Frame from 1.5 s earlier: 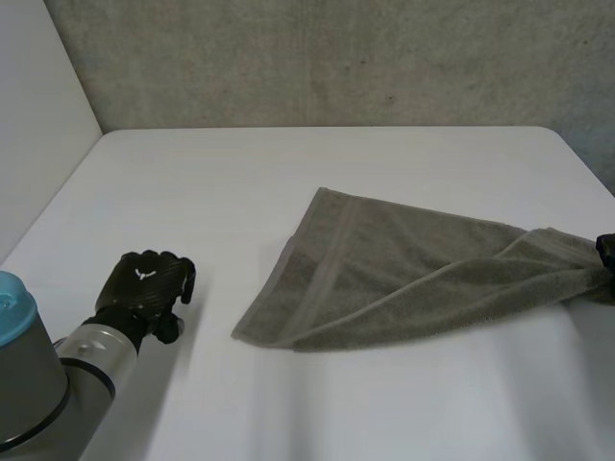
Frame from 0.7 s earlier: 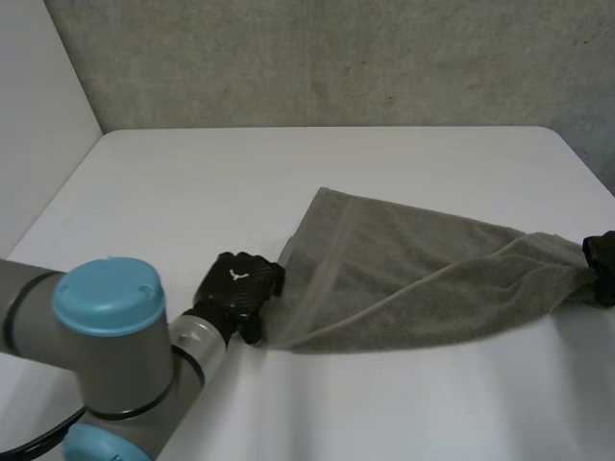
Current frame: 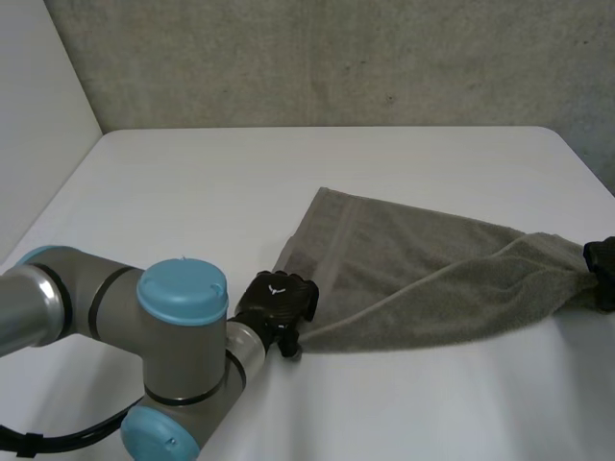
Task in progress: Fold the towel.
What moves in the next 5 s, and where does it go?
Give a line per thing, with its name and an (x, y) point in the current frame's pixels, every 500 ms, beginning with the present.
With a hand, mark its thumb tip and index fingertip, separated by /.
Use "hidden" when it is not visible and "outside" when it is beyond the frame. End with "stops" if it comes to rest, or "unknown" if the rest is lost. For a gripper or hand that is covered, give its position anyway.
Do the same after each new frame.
grey towel: (405, 272) (392, 198) (380, 125) (359, 214) (345, 267) (344, 268) (341, 268) (342, 269) (360, 246) (341, 229) (335, 234)
left black robot hand: (293, 352)/(308, 318) (245, 221)/(254, 200) (196, 91)/(199, 82) (180, 194)/(184, 182) (171, 250)/(175, 237) (169, 238)/(174, 226) (163, 211)/(168, 197) (167, 226)/(172, 212) (162, 206)/(168, 193) (130, 154)/(135, 140) (156, 178)/(160, 163)
right black robot hand: (603, 296)/(593, 269) (574, 207)/(563, 179) (544, 119)/(532, 88) (516, 230)/(494, 187) (491, 285)/(467, 244) (472, 256)/(457, 238) (482, 196)/(474, 184) (448, 261)/(432, 232) (470, 193)/(458, 174) (518, 170)/(499, 148) (481, 184)/(463, 162)

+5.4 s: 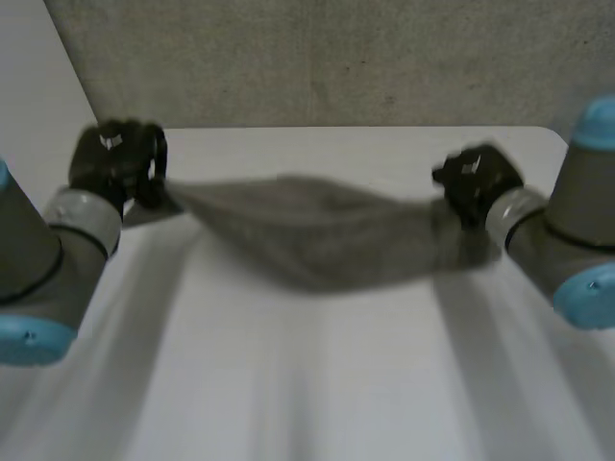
grey towel: (322, 230) (312, 264) (315, 266) (306, 227) (297, 188) (288, 149) (291, 173) (300, 212) (303, 179) (298, 103) (312, 180)
left black robot hand: (156, 192)/(160, 179) (154, 233)/(157, 221) (154, 238)/(157, 226) (144, 194)/(147, 180) (135, 150)/(138, 135) (125, 106)/(129, 89) (97, 133)/(102, 113) (95, 160)/(101, 140) (117, 178)/(124, 159) outside outside
right black robot hand: (462, 213)/(443, 187) (458, 283)/(438, 255) (468, 299)/(446, 266) (476, 243)/(456, 210) (485, 187)/(466, 155) (493, 131)/(476, 99) (515, 142)/(493, 104) (519, 155)/(495, 119) (505, 165)/(482, 137) outside outside

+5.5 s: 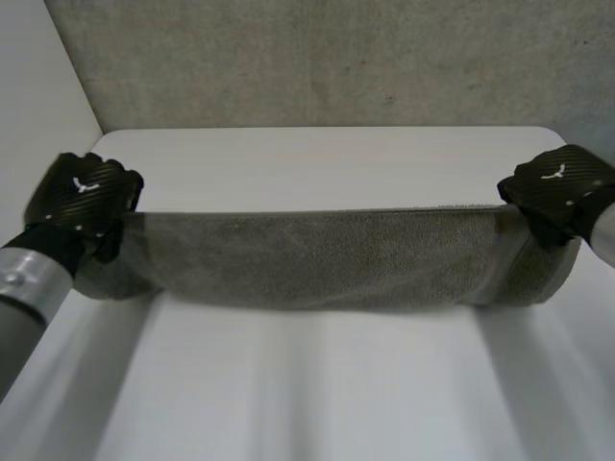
grey towel: (325, 257) (332, 250) (332, 263) (353, 262) (375, 261) (374, 263) (368, 267) (362, 271) (360, 272) (358, 272) (355, 272)
left black robot hand: (113, 240)/(126, 215) (169, 211)/(177, 194) (176, 230)/(191, 150) (179, 250)/(196, 162) (183, 271)/(200, 174) (219, 269)/(241, 171) (263, 261)/(291, 163) (307, 254)/(342, 156) (334, 274)/(372, 195) (329, 267)/(351, 203) (279, 291)/(290, 238)
right black robot hand: (538, 233)/(510, 203) (491, 212)/(476, 187) (495, 224)/(471, 155) (539, 235)/(522, 181) (584, 246)/(572, 208) (557, 256)/(540, 210) (513, 266)/(488, 205) (468, 276)/(435, 201) (454, 299)/(418, 227) (457, 321)/(422, 255) (457, 320)/(425, 262)

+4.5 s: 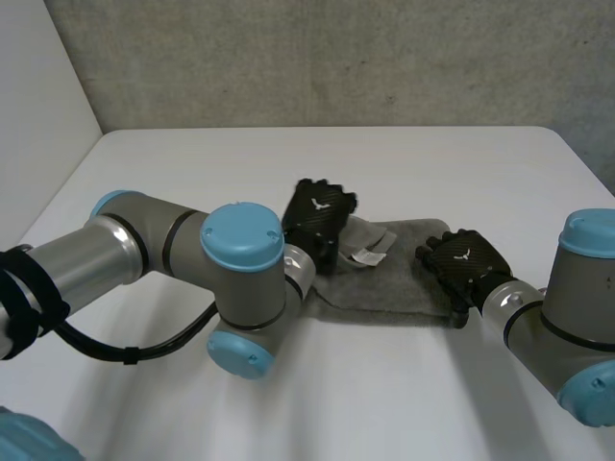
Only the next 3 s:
grey towel: (358, 272) (355, 272) (378, 268) (354, 270) (346, 273) stops
left black robot hand: (329, 267)/(351, 203) (279, 291)/(290, 238) (249, 271)/(255, 209) (214, 242)/(217, 176) (253, 226)/(258, 139) (302, 280)/(318, 203) (294, 255)/(309, 173)
right black robot hand: (457, 321)/(422, 255) (457, 320)/(425, 262) (473, 283)/(449, 242) (338, 284)/(324, 258) (392, 259)/(362, 179) (401, 281)/(380, 207) (421, 233)/(399, 148)

